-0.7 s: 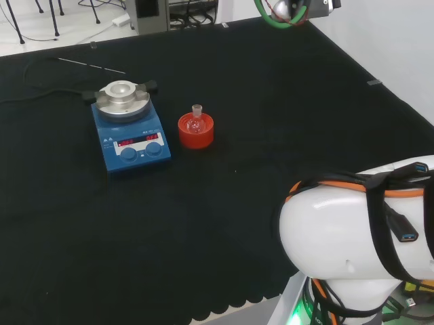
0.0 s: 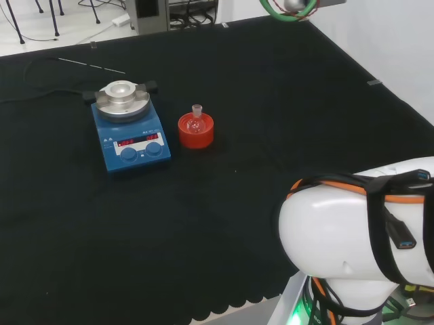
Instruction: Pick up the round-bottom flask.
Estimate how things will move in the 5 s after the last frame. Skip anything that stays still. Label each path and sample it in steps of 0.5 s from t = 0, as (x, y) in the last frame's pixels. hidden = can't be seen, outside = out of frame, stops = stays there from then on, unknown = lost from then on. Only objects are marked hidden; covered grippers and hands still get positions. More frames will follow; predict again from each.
robot's hand: outside outside outside (236, 1) (234, 37) (224, 54) (219, 56) (215, 65) (205, 81) (204, 86) (206, 93)

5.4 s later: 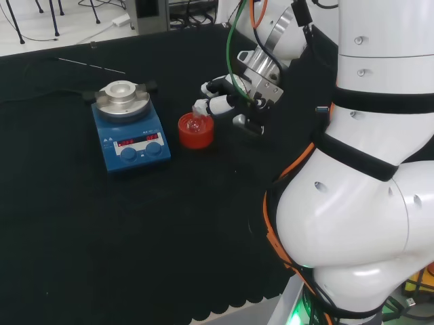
round-bottom glass flask: (196, 121) (196, 121) (196, 121) (196, 121) (196, 121) (196, 121) (196, 121) (196, 121) (196, 120) (195, 115) (193, 108)
robot's hand: (203, 97) (200, 100) (197, 104) (196, 107) (195, 109) (195, 109) (194, 112) (194, 112) (196, 115) (196, 109) (195, 99)

